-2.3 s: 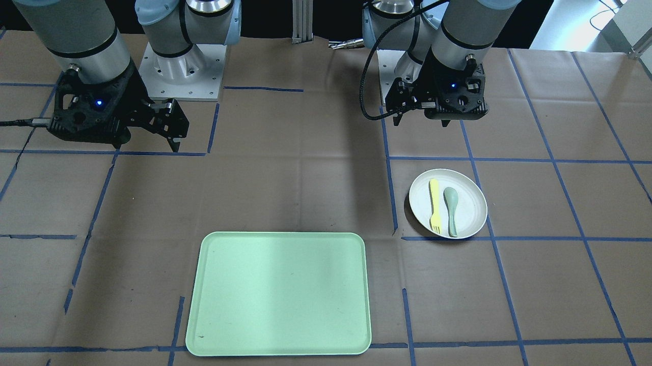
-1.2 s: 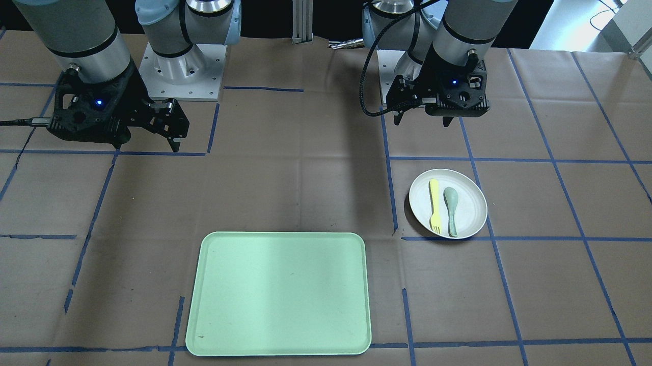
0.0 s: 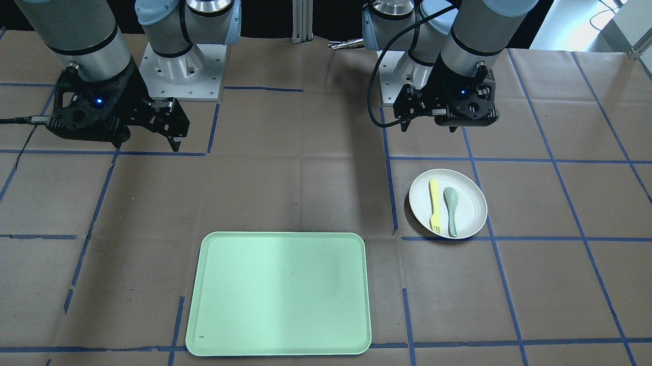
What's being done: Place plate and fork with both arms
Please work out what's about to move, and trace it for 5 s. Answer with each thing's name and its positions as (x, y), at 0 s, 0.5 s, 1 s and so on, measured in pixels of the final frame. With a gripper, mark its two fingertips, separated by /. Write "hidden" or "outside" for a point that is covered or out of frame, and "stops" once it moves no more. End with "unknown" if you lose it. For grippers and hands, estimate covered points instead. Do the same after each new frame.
yellow plastic fork: (435, 205) (435, 205) (435, 205) (435, 205) (435, 205) (435, 205) (435, 206) (434, 206) (433, 206) (433, 209) (429, 217)
robot's left gripper: (449, 129)/(406, 129) (468, 135)/(426, 135) (499, 144)/(461, 142) (521, 172)/(485, 167) (520, 199)/(488, 193) (509, 201)/(479, 194) (497, 202)/(469, 196) (492, 206)/(471, 205) (484, 205)/(476, 205) (479, 206)/(478, 206) (479, 209)/(478, 209)
robot's right gripper: (176, 148)/(123, 145) (176, 146)/(123, 142) (176, 138)/(124, 134) (177, 125)/(125, 121) stops

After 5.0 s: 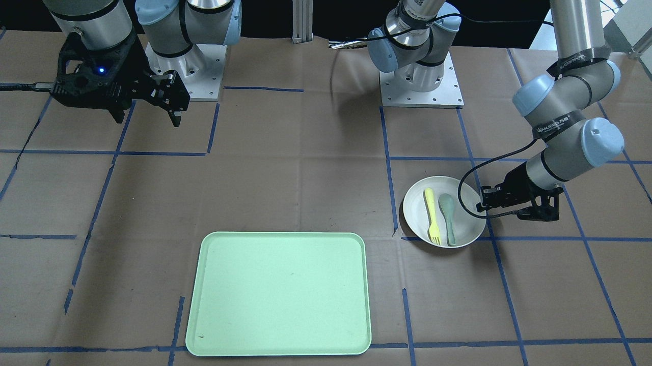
white round plate: (444, 212) (405, 240) (366, 267) (326, 294) (296, 299) (284, 300) stops
yellow plastic fork: (432, 216) (393, 243) (353, 270) (314, 298) (285, 303) (273, 304) stops
grey-green spoon: (448, 219) (410, 246) (371, 273) (332, 300) (303, 305) (290, 306) stops
robot's left gripper: (479, 209)/(478, 208) (465, 218)/(463, 218) (424, 250)/(423, 250) (370, 286)/(368, 286) (335, 297)/(333, 297) (328, 291)/(326, 291) (334, 287)/(322, 288) (367, 265)/(331, 266) (420, 188)/(376, 186) (452, 112)/(405, 108) (449, 102)/(405, 98)
robot's right gripper: (177, 124)/(124, 120) (177, 124)/(124, 121) (177, 124)/(125, 121) (177, 124)/(125, 121) (177, 124)/(125, 121) (177, 124)/(125, 121) (177, 124)/(125, 121) (176, 125)/(124, 121) (178, 126)/(125, 122) (183, 154)/(130, 148) (218, 203)/(164, 200)

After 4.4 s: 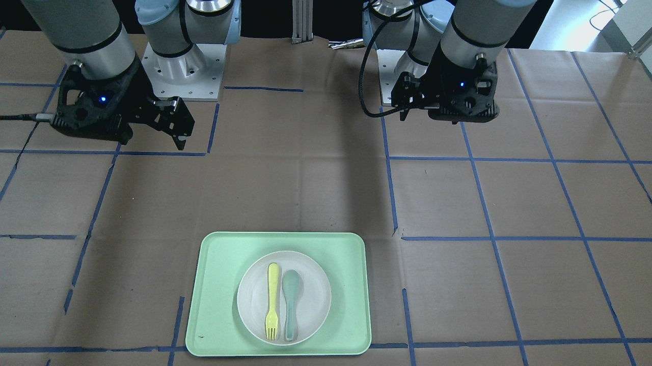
robot's left gripper: (450, 121)/(404, 118) (448, 101)/(403, 97) (455, 102)/(410, 99) (457, 109)/(412, 106) (461, 114)/(416, 111) (458, 113)/(414, 110) (459, 114)/(414, 110) (458, 119)/(414, 115) stops
robot's right gripper: (182, 147)/(130, 142) (210, 194)/(156, 191) (256, 239)/(204, 237) (274, 276)/(228, 274) (275, 285)/(251, 284) (277, 293)/(256, 292) (277, 295)/(257, 294) (277, 295)/(258, 294) (277, 298)/(260, 297) (272, 299)/(265, 298) (273, 298)/(266, 298)

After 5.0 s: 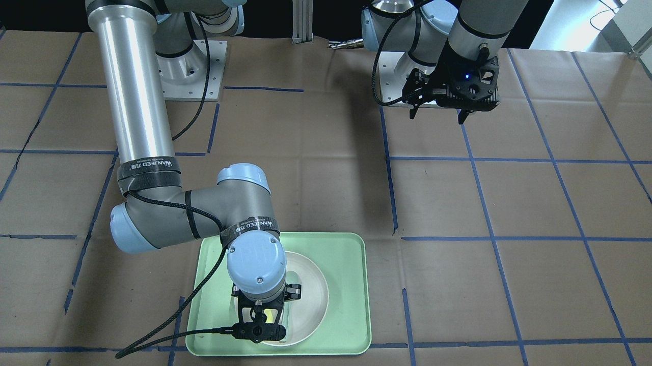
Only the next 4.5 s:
yellow plastic fork: (270, 302) (256, 299) (241, 297) (227, 296) (215, 295) stops
robot's right gripper: (273, 298)/(266, 298) (274, 289)/(267, 289) (247, 281)/(240, 281) (219, 284)/(212, 284) (218, 292)/(211, 292) (222, 295)/(200, 294) (211, 258)/(164, 258) (186, 198)/(136, 197) (183, 144)/(133, 143) (187, 119)/(137, 118)

